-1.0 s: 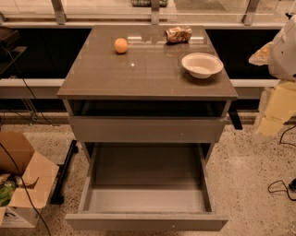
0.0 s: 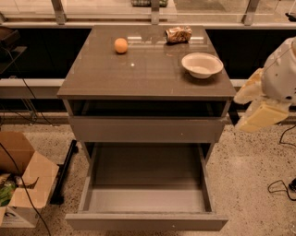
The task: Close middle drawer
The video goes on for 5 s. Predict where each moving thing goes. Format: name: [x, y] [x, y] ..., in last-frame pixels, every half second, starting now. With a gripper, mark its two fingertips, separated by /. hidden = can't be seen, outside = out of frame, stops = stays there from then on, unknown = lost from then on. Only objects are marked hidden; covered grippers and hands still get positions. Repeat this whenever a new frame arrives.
robot gripper: [235, 100]/[237, 128] [221, 140]/[226, 146] [216, 159]/[218, 166] [214, 165]/[216, 172] [202, 184]/[203, 190] [192, 207]/[195, 214] [188, 228]/[191, 234] [186, 228]/[189, 234] [181, 228]/[183, 234] [175, 227]/[177, 232] [173, 226]/[175, 230]

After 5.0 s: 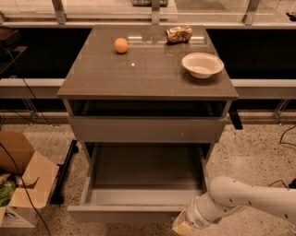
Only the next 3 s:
gray drawer: [147, 183] [147, 178] [147, 170] [147, 169] [147, 169] [147, 164] [147, 160]
robot gripper: [173, 226]/[175, 230] [172, 224]/[175, 228] [170, 218]/[173, 222] [167, 212]/[170, 217] [157, 197]/[160, 201] [157, 190]/[159, 194] [155, 181]/[158, 185]

